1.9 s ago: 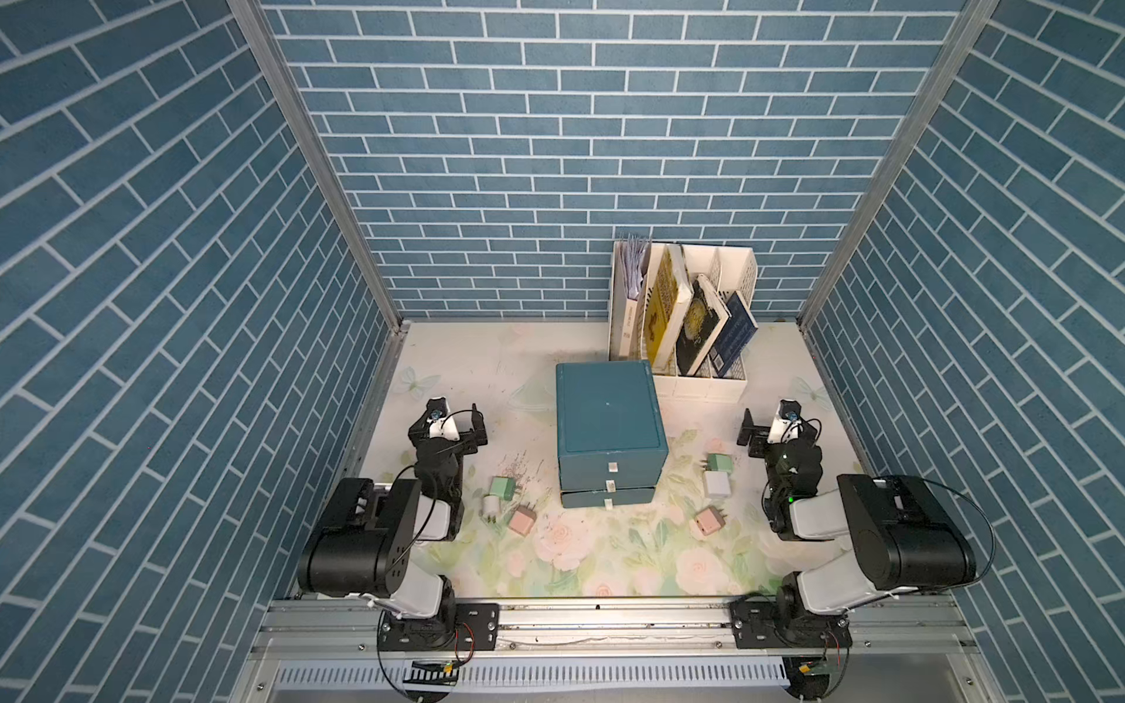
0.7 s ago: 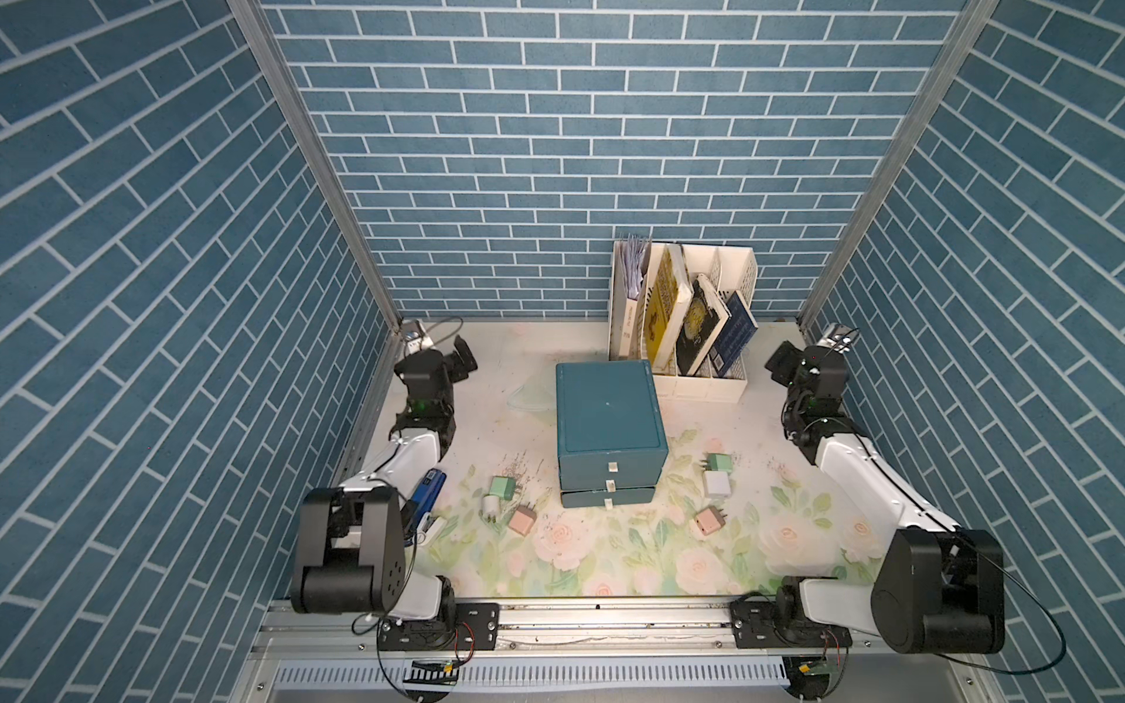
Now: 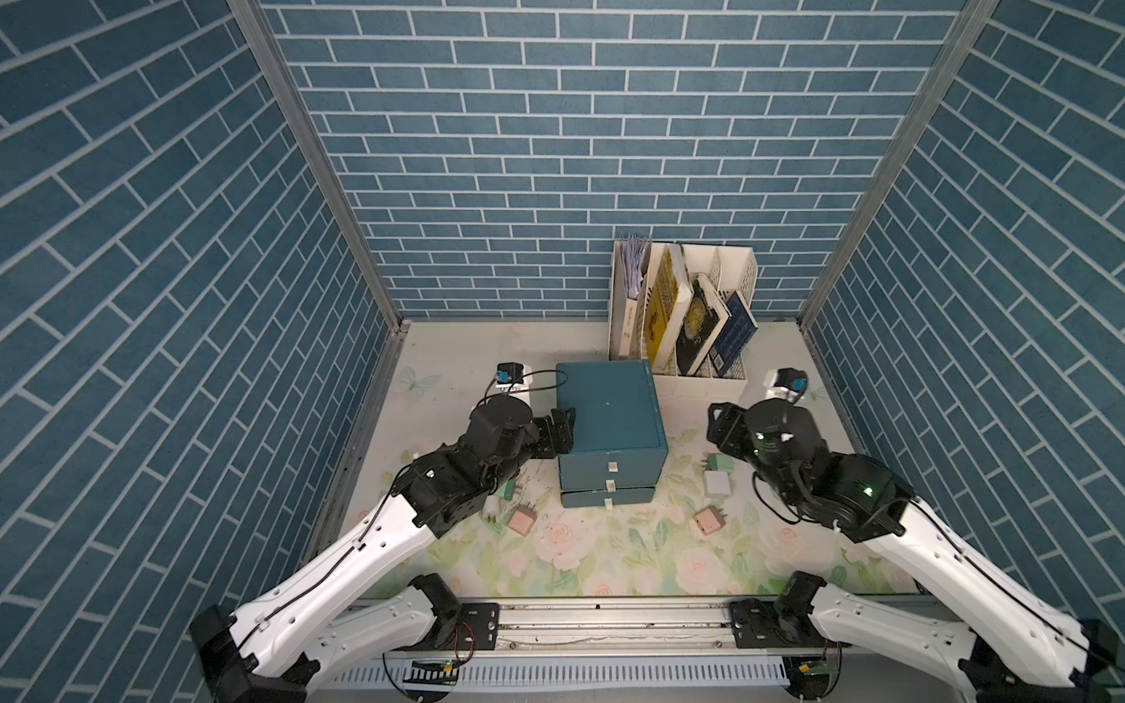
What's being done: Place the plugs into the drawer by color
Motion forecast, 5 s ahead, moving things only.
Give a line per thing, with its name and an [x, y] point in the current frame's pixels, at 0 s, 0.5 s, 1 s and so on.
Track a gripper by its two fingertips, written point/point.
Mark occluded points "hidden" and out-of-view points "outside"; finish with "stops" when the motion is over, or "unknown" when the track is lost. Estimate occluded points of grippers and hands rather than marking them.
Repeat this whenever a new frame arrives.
robot's left gripper: [533, 412]/[574, 411] [550, 425]/[583, 425] [556, 416]/[586, 417] [555, 409]/[584, 411] [556, 403]/[581, 402] [556, 398]/[579, 396] [551, 402]/[581, 399] [530, 389]/[564, 386] [531, 424]/[563, 422] stops
robot's right gripper: [707, 408]/[742, 421] [599, 460]/[628, 457] [607, 461]/[621, 461] [607, 460]/[610, 460] [605, 470]/[608, 470] [608, 497]/[611, 497] [593, 507]/[631, 501] [675, 449]/[718, 456] [727, 462]/[769, 481] [722, 455]/[754, 467] [711, 459]/[740, 467]

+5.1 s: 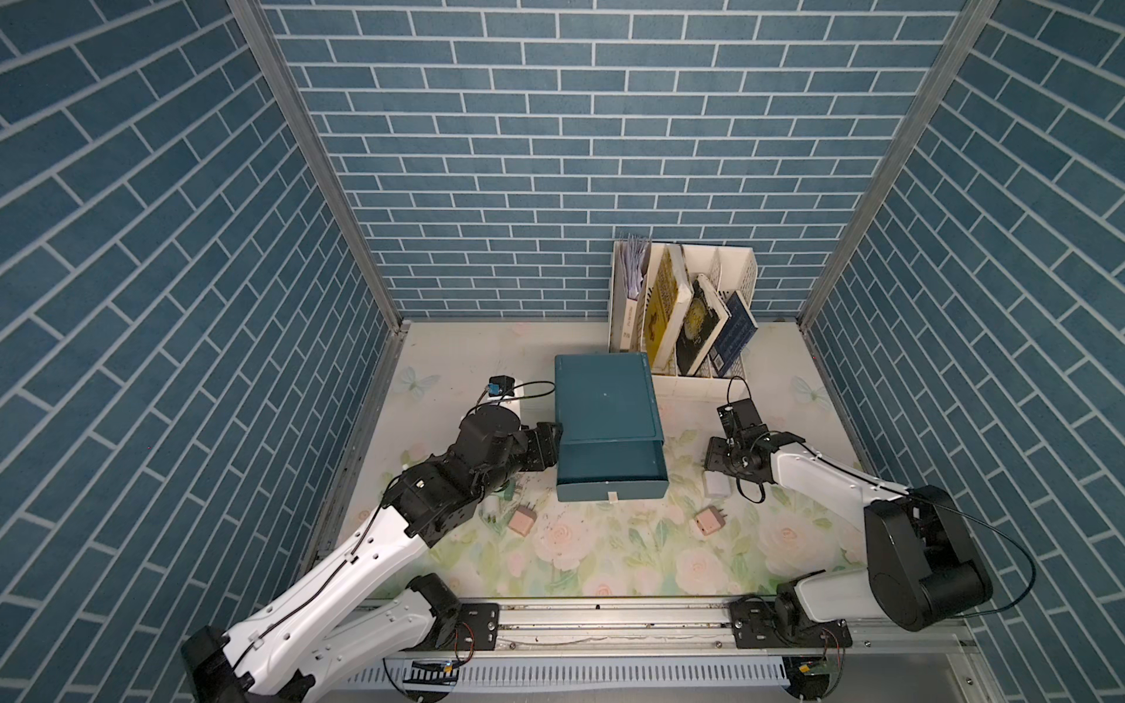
green plug: [717, 462] [717, 462] [712, 440] [669, 429] [621, 455] hidden [631, 471] stops
robot's left gripper: [530, 429]/[562, 427] [530, 430]/[562, 428] [530, 430]/[563, 428] [531, 429]/[564, 427] [529, 429]/[562, 428] [502, 434]/[541, 429] [482, 472]/[521, 462] [490, 477]/[523, 466] stops
robot's right gripper: [710, 457]/[737, 464] [710, 455]/[730, 460] [721, 424]/[743, 430] [637, 433]/[661, 427] [611, 454]/[639, 448] [617, 446]/[653, 441] [649, 448]/[678, 447] [658, 453]/[684, 452] stops

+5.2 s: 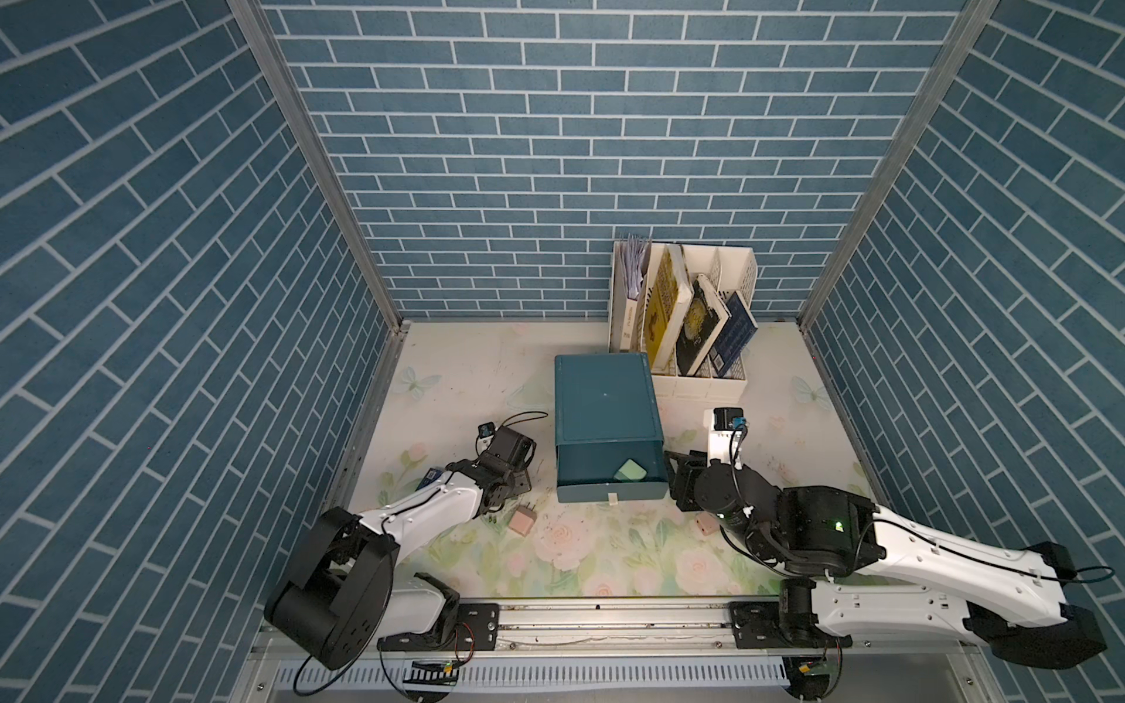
green plug: hidden hidden [561, 402] hidden [592, 473] [592, 473] [592, 470] [591, 457] hidden hidden hidden
robot's left gripper: [495, 483]/[520, 475] [500, 474]/[522, 467] [485, 383]/[508, 374] [597, 440]/[623, 446] [575, 430]/[618, 437] [540, 405]/[574, 401] [549, 415]/[579, 414] stops
robot's right gripper: [664, 454]/[688, 454] [667, 454]/[688, 454] [670, 456]/[692, 457] [663, 459]/[684, 458] [624, 481]/[654, 471] [588, 538]/[610, 523] [597, 517]/[621, 512] [603, 476]/[619, 475] [600, 454]/[618, 453] [612, 490]/[640, 489] [611, 482]/[632, 484]

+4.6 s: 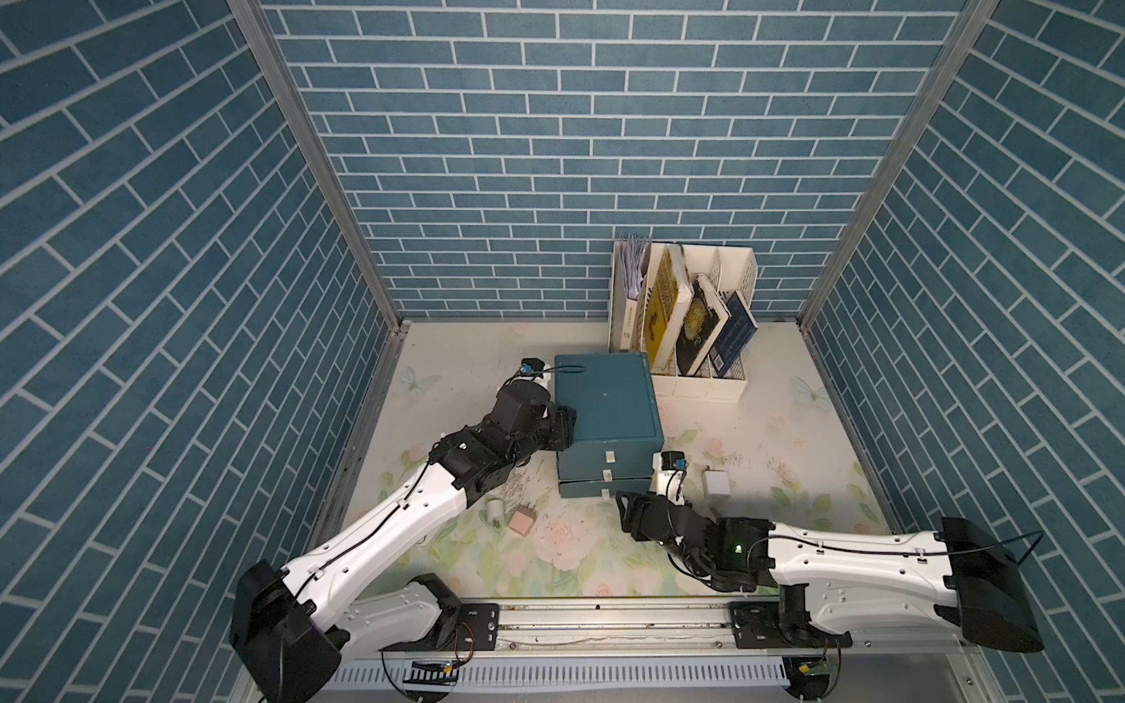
robot's right gripper: [616, 495]/[645, 495] [611, 479]/[630, 482] [603, 479]/[616, 482] [606, 474]/[613, 476] [610, 468]/[610, 468] [603, 494]/[604, 494] [611, 508]/[611, 508] [613, 527]/[613, 527] [612, 508]/[655, 509] [712, 467]/[754, 481] [707, 511]/[744, 524]

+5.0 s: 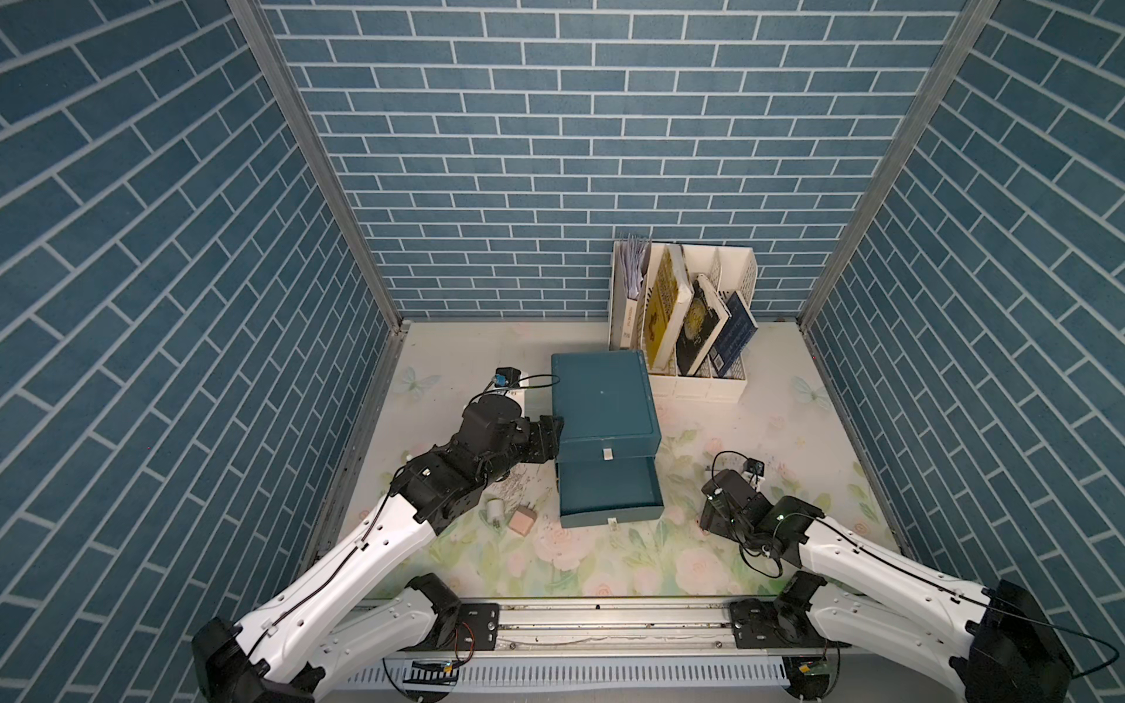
pink plug: [708, 520] hidden hidden [645, 480] [628, 487] hidden [638, 501] stops
robot's left gripper: [530, 420]/[562, 420] [530, 421]/[563, 421] [531, 423]/[563, 424] [530, 425]/[562, 426] [534, 427]/[565, 427] [534, 427]/[565, 427] [491, 437]/[529, 430] [497, 503]/[528, 493] [510, 515]/[540, 508] [512, 519]/[541, 514] [516, 521]/[536, 517]
robot's right gripper: [707, 511]/[744, 524] [696, 512]/[729, 524] [701, 517]/[720, 525] [654, 490]/[675, 491] [613, 489]/[636, 486] [618, 493]/[648, 491] [629, 481]/[662, 480] [654, 478]/[685, 480] stops

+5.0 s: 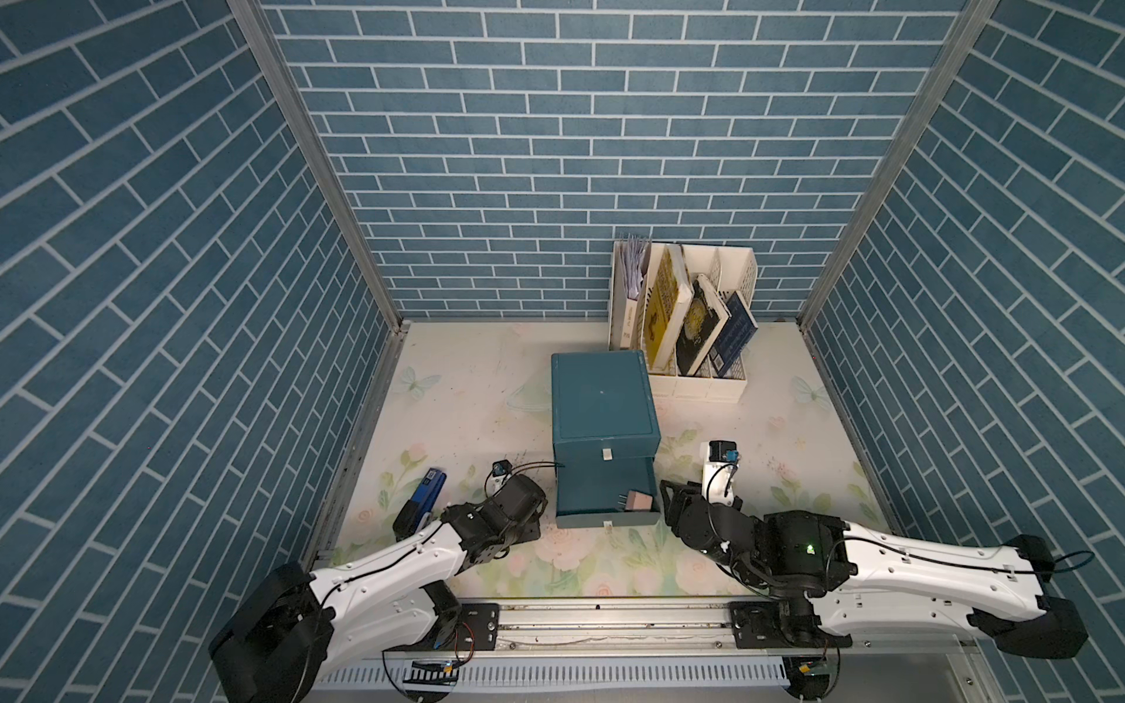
pink plug: hidden hidden [562, 457] hidden [591, 496] [591, 496] [591, 496] [591, 496] [590, 477] [589, 462] hidden
robot's left gripper: [516, 521]/[536, 517] [511, 458]/[532, 452] [580, 481]/[603, 486] [575, 477]/[609, 485] [537, 388]/[582, 389] [534, 393]/[570, 391] [543, 404]/[573, 403] [550, 408]/[576, 408] stops
robot's right gripper: [661, 483]/[686, 485] [665, 481]/[688, 483] [673, 478]/[695, 481] [665, 479]/[694, 481] [636, 488]/[665, 484] [596, 528]/[625, 515] [586, 564]/[616, 549] [594, 540]/[620, 534] [604, 503]/[622, 503] [600, 477]/[617, 477] [590, 471]/[624, 470]

